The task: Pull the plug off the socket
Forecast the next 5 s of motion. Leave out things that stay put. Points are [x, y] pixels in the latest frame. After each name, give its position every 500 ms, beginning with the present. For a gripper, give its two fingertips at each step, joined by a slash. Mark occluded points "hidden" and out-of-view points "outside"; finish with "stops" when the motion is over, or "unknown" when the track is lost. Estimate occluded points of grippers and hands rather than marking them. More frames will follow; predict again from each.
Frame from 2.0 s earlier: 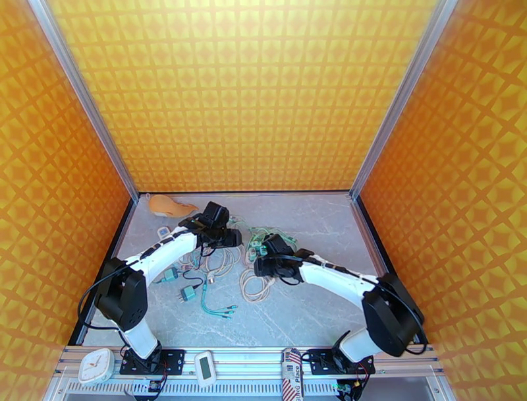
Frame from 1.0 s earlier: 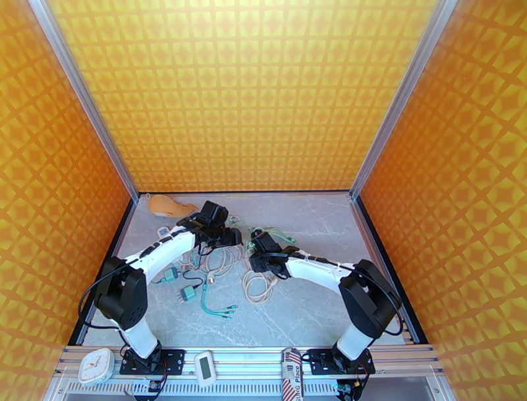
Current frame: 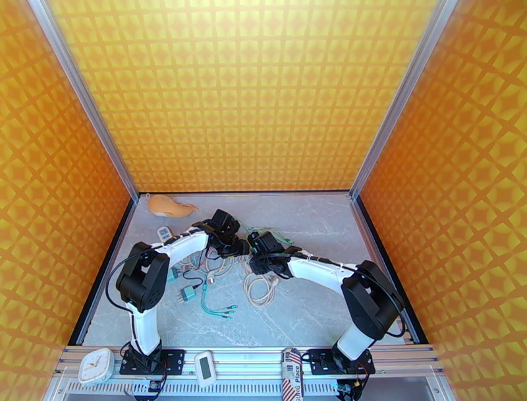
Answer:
right gripper: [249, 261]/[254, 271] [251, 261]/[255, 271] [253, 261]/[257, 271] [254, 262]/[259, 272] [253, 262]/[259, 271] [255, 261]/[260, 270] [256, 260]/[261, 270] [257, 259]/[261, 269] [257, 258]/[262, 268] [269, 261]/[274, 272] [281, 276]/[286, 286]

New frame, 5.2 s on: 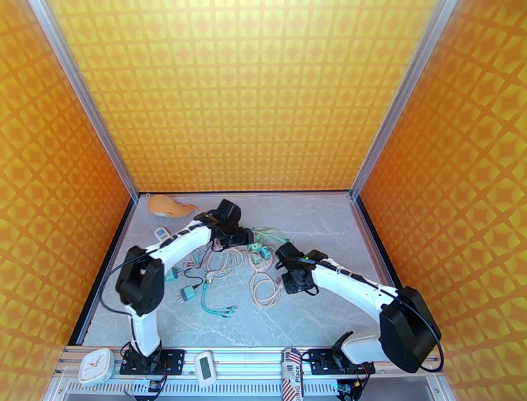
light green plug: [251, 248] [251, 248] [251, 248] hidden hidden hidden hidden hidden hidden [247, 262] [247, 262]
teal plug: [264, 252] [264, 252] [264, 252] [265, 253] [265, 253] [265, 253] [265, 253] [266, 255] [263, 260] [259, 264] [259, 264]
coiled pale pink power cord: [266, 290] [266, 290] [266, 290] [266, 290] [266, 290] [266, 290] [266, 290] [265, 290] [247, 289] [241, 291] [241, 291]
left gripper: [253, 234]/[253, 243] [251, 235]/[250, 244] [248, 236]/[248, 246] [252, 239]/[252, 249] [258, 242]/[257, 252] [263, 245]/[263, 256] [265, 248]/[263, 257] [265, 249]/[262, 257] [260, 253]/[256, 260] [255, 257]/[251, 263] [255, 257]/[251, 263]
right gripper: [283, 284]/[289, 293] [277, 273]/[282, 284] [271, 263]/[275, 274] [270, 261]/[274, 273] [271, 261]/[274, 273] [271, 262]/[274, 274] [280, 261]/[282, 273] [280, 262]/[282, 274] [273, 256]/[275, 268] [265, 249]/[266, 260] [263, 250]/[263, 261]

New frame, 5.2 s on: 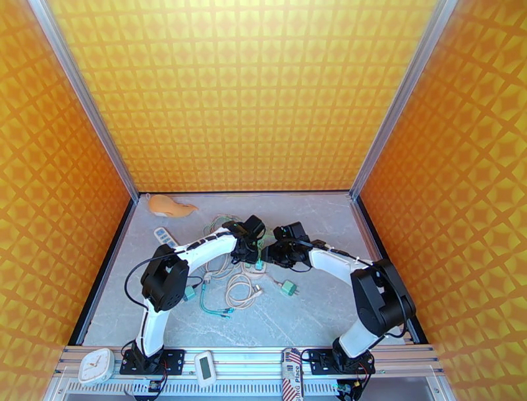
left gripper: [255, 257]/[251, 263] [255, 257]/[251, 263] [254, 257]/[250, 264] [254, 258]/[249, 264] [252, 259]/[245, 262] [251, 260]/[242, 261] [250, 262]/[240, 261] [250, 262]/[239, 261] [249, 262]/[239, 261] [249, 262]/[238, 261] [247, 257]/[236, 256]

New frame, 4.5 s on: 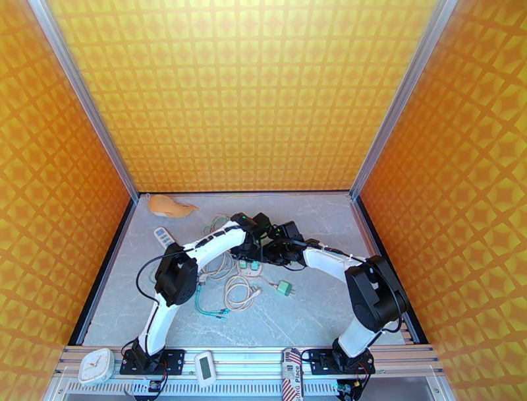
green plug with pink cable: [284, 288] [282, 288] [275, 289] [268, 287] [263, 283] [263, 283] [263, 285] stops
light green plug: [243, 263] [241, 259] [236, 259] [223, 268] [215, 283] [217, 285] [221, 282] stops
left gripper: [249, 262]/[238, 261] [247, 257]/[236, 256] [242, 257]/[231, 256] [229, 266]/[218, 265] [222, 282]/[210, 281] [225, 269]/[217, 272] [229, 250]/[227, 258] [230, 243]/[230, 253] stops
right gripper: [256, 251]/[257, 261] [256, 251]/[256, 261] [256, 251]/[256, 261] [256, 251]/[256, 261] [256, 251]/[256, 261] [256, 252]/[256, 263] [255, 254]/[255, 265] [248, 258]/[248, 269] [238, 261]/[239, 272] [245, 260]/[247, 270] [248, 259]/[251, 268]

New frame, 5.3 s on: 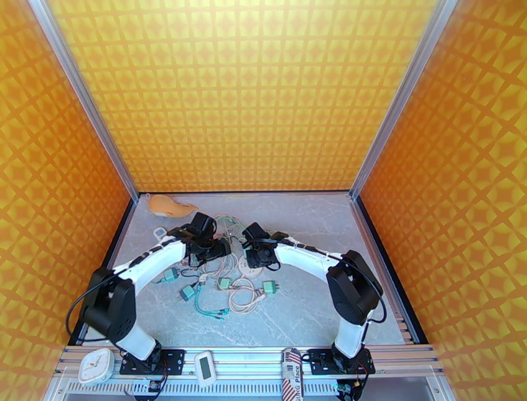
left gripper: [229, 244]/[229, 253] [242, 249]/[241, 259] [249, 252]/[248, 262] stops

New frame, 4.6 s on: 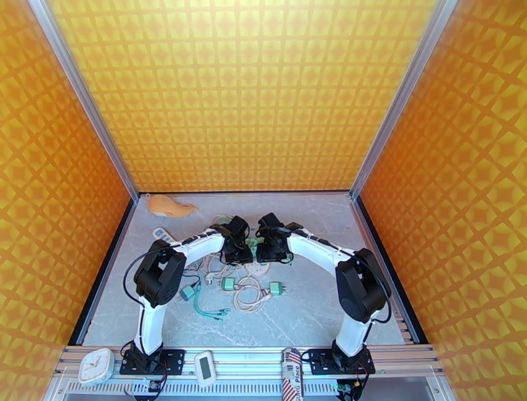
right gripper: [257, 253]/[259, 262] [253, 257]/[257, 265] [252, 257]/[255, 266] [251, 258]/[255, 267] [252, 258]/[256, 267] [253, 259]/[257, 267] [253, 259]/[258, 268] [253, 260]/[258, 268] [259, 255]/[262, 264] [264, 254]/[267, 263] [269, 253]/[272, 263]

